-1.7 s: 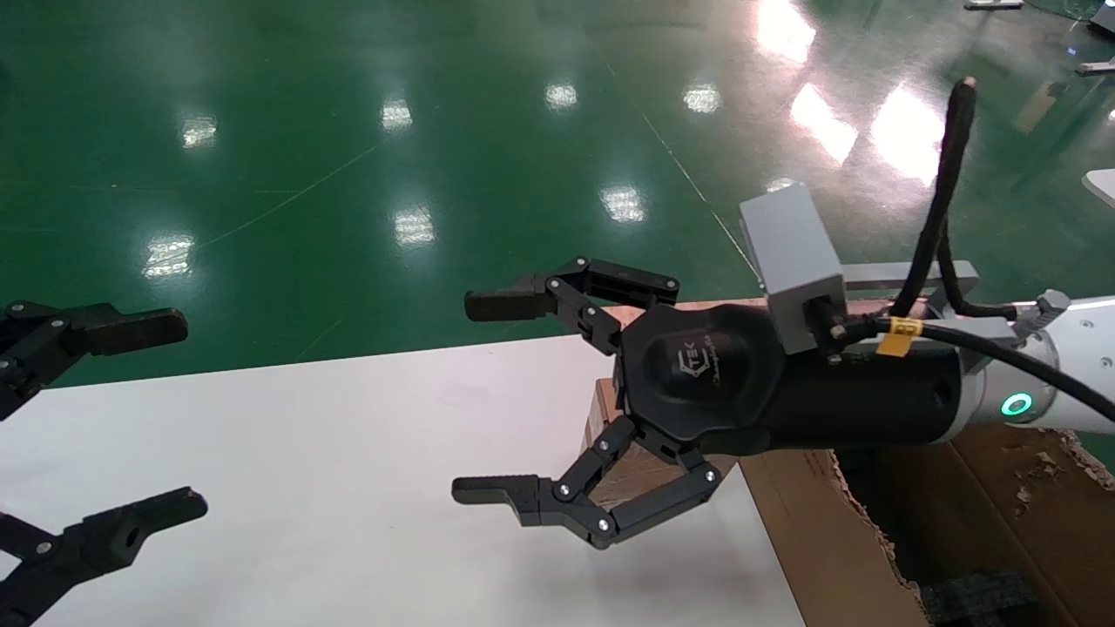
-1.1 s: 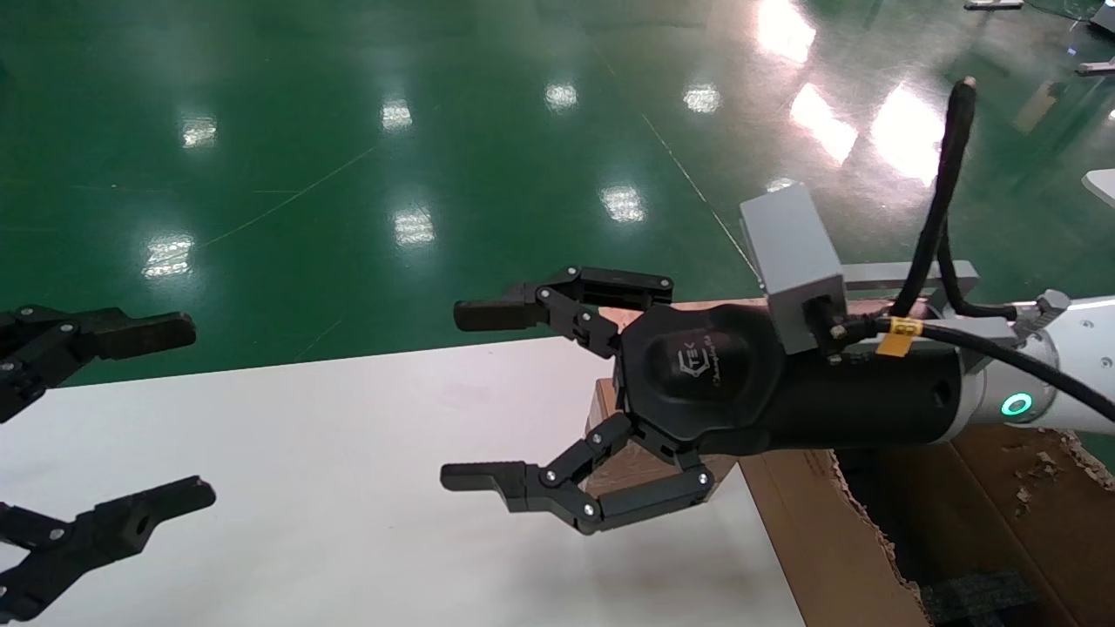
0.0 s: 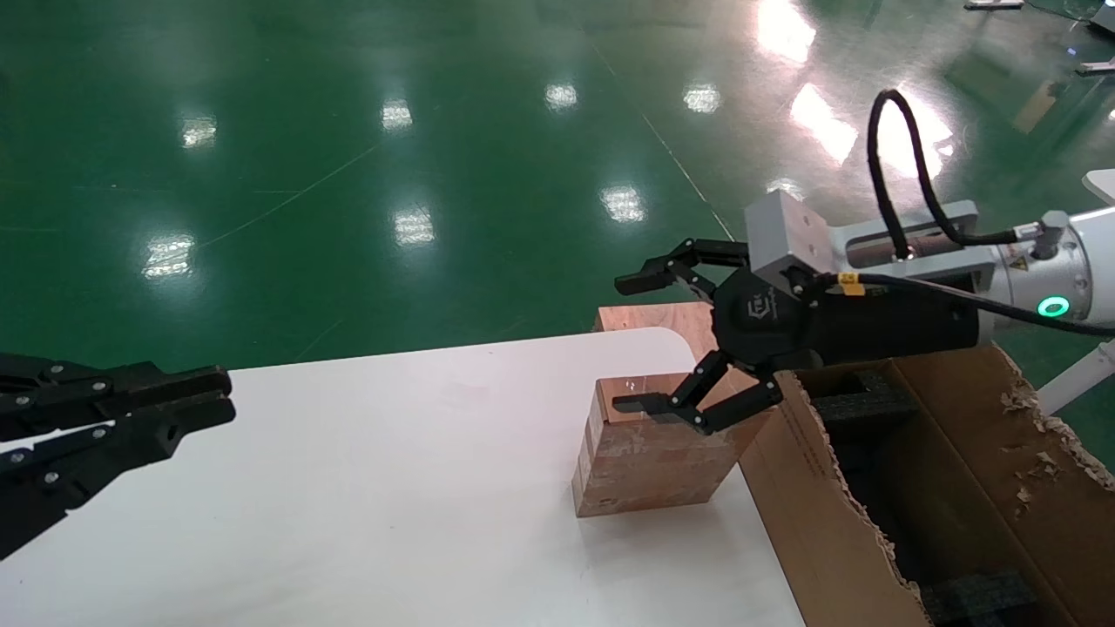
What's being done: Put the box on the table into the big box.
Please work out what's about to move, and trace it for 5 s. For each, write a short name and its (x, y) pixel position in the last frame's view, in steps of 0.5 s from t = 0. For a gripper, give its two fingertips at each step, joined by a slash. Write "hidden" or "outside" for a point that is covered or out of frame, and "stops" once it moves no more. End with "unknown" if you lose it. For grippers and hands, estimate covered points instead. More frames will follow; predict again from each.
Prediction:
small brown cardboard box: (664, 442) (664, 442) (664, 442) (664, 442) (664, 442) (664, 442) (664, 442) (664, 442) (664, 442) (664, 434) (693, 410)
robot's left gripper: (117, 416)/(114, 385) (117, 404)/(117, 396) (117, 404)/(117, 396) (117, 404)/(117, 396) (117, 404)/(117, 396) (117, 404)/(117, 396) (117, 403)/(117, 396) (117, 407)/(115, 392) (113, 432)/(107, 371) (95, 472)/(84, 346) (80, 492)/(69, 336)
robot's right gripper: (603, 413)/(602, 319) (605, 420)/(601, 326) (646, 443)/(635, 352) (676, 436)/(664, 352) (680, 428)/(671, 351) (687, 431)/(677, 358) (682, 434)/(673, 361) (680, 434)/(670, 360) (680, 434)/(670, 362) (675, 429)/(668, 370) (668, 375)/(666, 340)

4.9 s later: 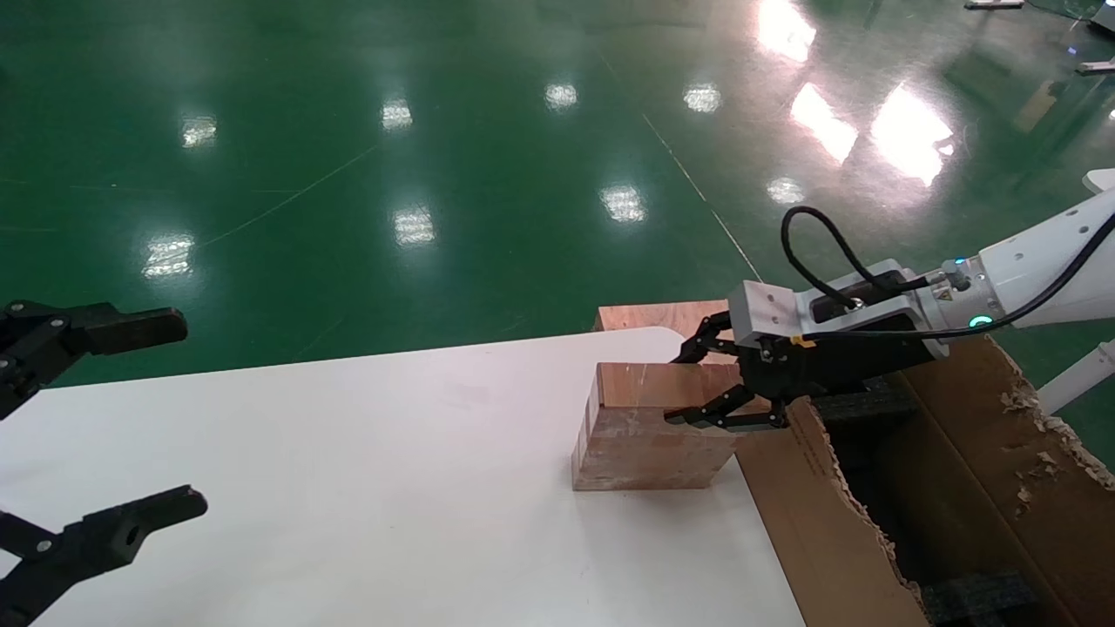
small brown cardboard box: (664, 423) (808, 356) (953, 288) (1027, 320) (1053, 393) (1055, 436) (1037, 460) (1025, 466) (1016, 477) (1007, 483) (1000, 485)
robot's left gripper: (81, 490)/(70, 337) (78, 494)/(67, 335) (85, 485)/(74, 339) (106, 453)/(96, 357) (117, 417)/(113, 383) (117, 404)/(116, 395) stops
robot's right gripper: (668, 398)/(665, 360) (746, 198)/(754, 166) (990, 147)/(1018, 119) (1080, 300)/(1113, 287) (1101, 360)/outside (1097, 407)/outside (1076, 427)/(1109, 421) (1059, 436)/(1090, 432) (1049, 460)/(1079, 456) (1043, 469)/(1072, 464) (1013, 476)/(1039, 470)

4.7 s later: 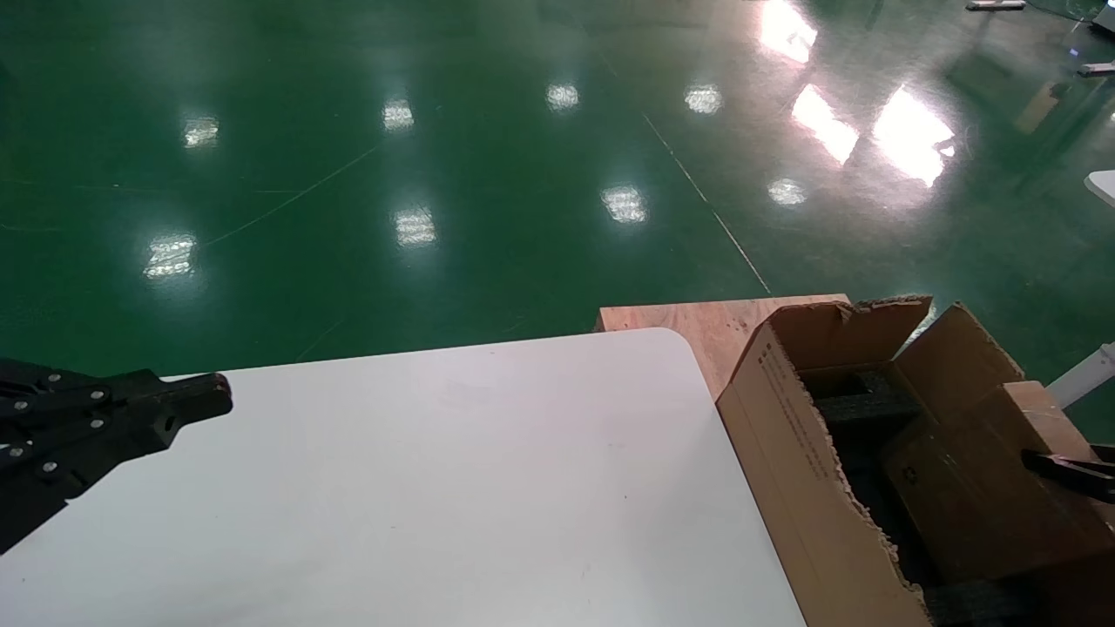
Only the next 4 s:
small brown cardboard box: (1003, 484) (997, 486) (991, 488) (984, 489) (911, 521) stops
robot's left gripper: (117, 403)/(116, 396) (117, 403)/(116, 396) (117, 403)/(116, 395) (117, 410)/(115, 389) (111, 438)/(104, 366) (91, 477)/(80, 343) (79, 493)/(67, 335) stops
robot's right gripper: (1029, 470)/(1057, 465) (1007, 478)/(1033, 473) (995, 475)/(1020, 469) (994, 475)/(1023, 468) (977, 458)/(1022, 445) (866, 337)/(917, 303) (702, 273)/(744, 219) (675, 264)/(716, 205) (592, 285)/(627, 216)

